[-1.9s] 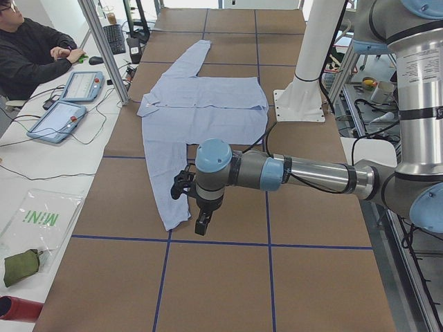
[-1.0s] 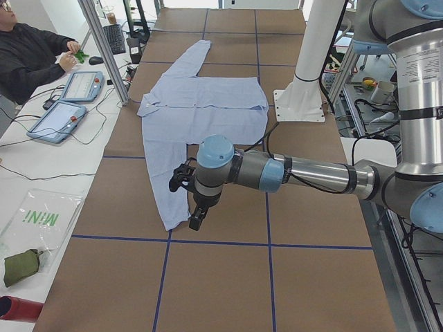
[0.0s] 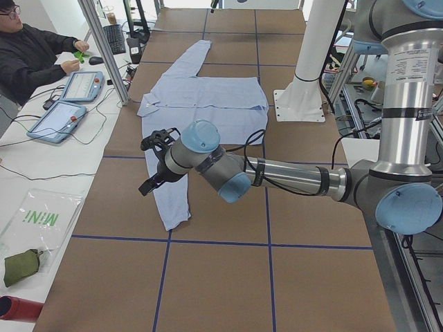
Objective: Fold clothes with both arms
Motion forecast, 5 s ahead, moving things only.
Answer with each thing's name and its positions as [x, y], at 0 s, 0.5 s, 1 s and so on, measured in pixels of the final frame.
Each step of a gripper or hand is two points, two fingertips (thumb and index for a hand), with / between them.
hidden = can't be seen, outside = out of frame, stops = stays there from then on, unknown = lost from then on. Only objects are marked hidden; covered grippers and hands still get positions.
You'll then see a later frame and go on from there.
hand on the right: [80, 50]/[87, 51] [77, 50]/[83, 51] [74, 50]/[80, 51] [72, 50]/[77, 51] [71, 51]/[76, 52] [73, 51]/[79, 52] [75, 51]/[81, 53] [78, 50]/[84, 53] stops
robot's right gripper: [212, 13]/[212, 8] [208, 30]/[210, 25] [206, 40]/[208, 36] [207, 42]/[209, 39] [208, 43]/[209, 41] [208, 43]/[208, 43] [198, 38]/[198, 38] [180, 41]/[180, 41] [178, 57]/[178, 57] [181, 74]/[181, 74] [186, 90]/[186, 90]

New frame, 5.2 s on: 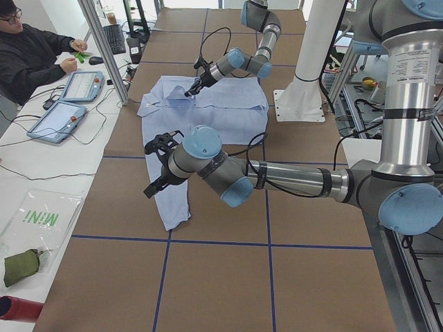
robot's left gripper: [150, 193]/[171, 179] [150, 194]/[171, 179] [151, 197]/[170, 181] [157, 207]/[175, 191] [167, 220]/[181, 202] [174, 221]/[183, 204] [180, 223]/[185, 208] [181, 224]/[186, 211] [182, 216]/[182, 216] [184, 195]/[184, 195] [176, 152]/[176, 151]
robot's right gripper: [186, 95]/[186, 95] [184, 102]/[186, 96] [173, 85]/[178, 75] [180, 50]/[181, 41] [193, 23]/[191, 16] [201, 12]/[198, 7] stops

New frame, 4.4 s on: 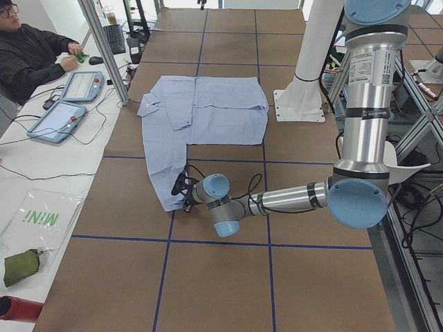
light blue shirt: [197, 126] [199, 121] [201, 116] [202, 113] stops
robot's left gripper: [185, 201]/[185, 201] [177, 159]/[177, 159] [181, 110]/[181, 109] [190, 83]/[190, 83] [196, 79]/[196, 79] [206, 83]/[209, 77] [210, 86]/[217, 74] [218, 97]/[226, 84] [227, 119]/[235, 105] [239, 140]/[243, 125] [248, 147]/[249, 133]
robot's right gripper: [202, 11]/[199, 6] [203, 11]/[200, 6] [204, 12]/[201, 6] [204, 12]/[201, 6] [204, 12]/[201, 7] [204, 12]/[201, 6] [206, 15]/[205, 10] [218, 34]/[217, 28] [237, 51]/[237, 45] [246, 57]/[246, 51] [246, 58]/[246, 51]

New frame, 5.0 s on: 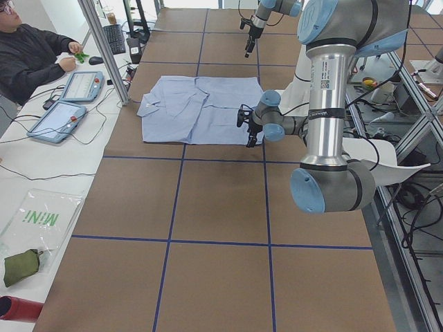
robot's left gripper: [248, 147]/[249, 133] [255, 143]/[255, 133] [257, 144]/[257, 134] [257, 145]/[257, 135] [257, 144]/[257, 137] [257, 142]/[257, 142] [259, 140]/[259, 140] stops
robot's right gripper: [246, 58]/[246, 51] [246, 58]/[246, 51] [246, 58]/[246, 51] [246, 58]/[246, 51] [246, 58]/[247, 51] [247, 58]/[247, 52] [250, 62]/[251, 56] [251, 67]/[252, 61] [253, 73]/[255, 68] [254, 76]/[255, 74] [254, 79]/[255, 76]

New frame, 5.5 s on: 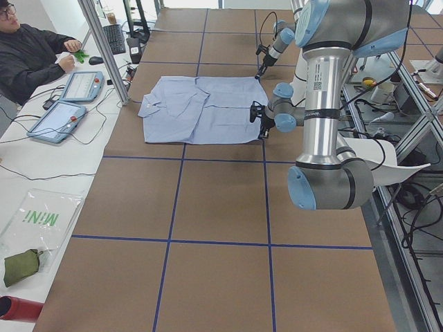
light blue shirt: [204, 111] [208, 106] [212, 102] [216, 98] [207, 100] [199, 102] [197, 103] stops
robot's left gripper: [259, 138]/[259, 138] [260, 135]/[260, 135] [267, 112]/[267, 112] [269, 99]/[269, 99] [243, 100]/[243, 100] [213, 97]/[213, 97] [195, 109]/[195, 109] [187, 120]/[187, 120] [182, 121]/[182, 121] [177, 122]/[177, 121] [175, 125]/[177, 122]
robot's right gripper: [256, 79]/[256, 78] [256, 76]/[256, 76] [263, 53]/[263, 53] [260, 41]/[260, 41] [238, 40]/[238, 40] [217, 36]/[217, 36] [197, 52]/[197, 52] [191, 60]/[191, 60] [190, 61]/[190, 61] [187, 61]/[187, 61] [184, 66]/[184, 64]

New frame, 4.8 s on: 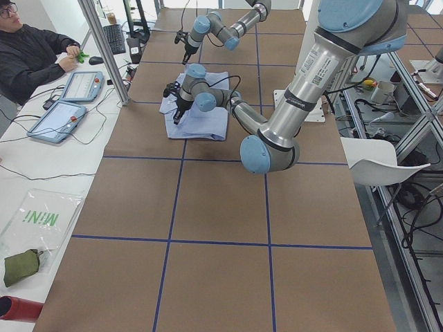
light blue shirt: [196, 105] [196, 105] [196, 106] [196, 106] [196, 106] [196, 106] [195, 107] [194, 111] [193, 114] [190, 117] [186, 120]
robot's left gripper: [176, 123]/[177, 123] [168, 127]/[176, 119] [172, 130]/[182, 120] [196, 140]/[204, 128] [218, 142]/[222, 130] [224, 140]/[227, 133] [225, 138]/[226, 135] [224, 137]/[224, 137] [199, 153]/[199, 152] [154, 161]/[154, 161] [136, 153]/[137, 152]
robot's right gripper: [185, 64]/[185, 64] [181, 66]/[184, 59] [183, 61]/[186, 53] [184, 59]/[187, 51] [184, 59]/[187, 50] [184, 58]/[187, 50] [184, 58]/[187, 50] [185, 60]/[188, 52] [189, 63]/[192, 56] [195, 68]/[198, 61] [200, 73]/[203, 67]

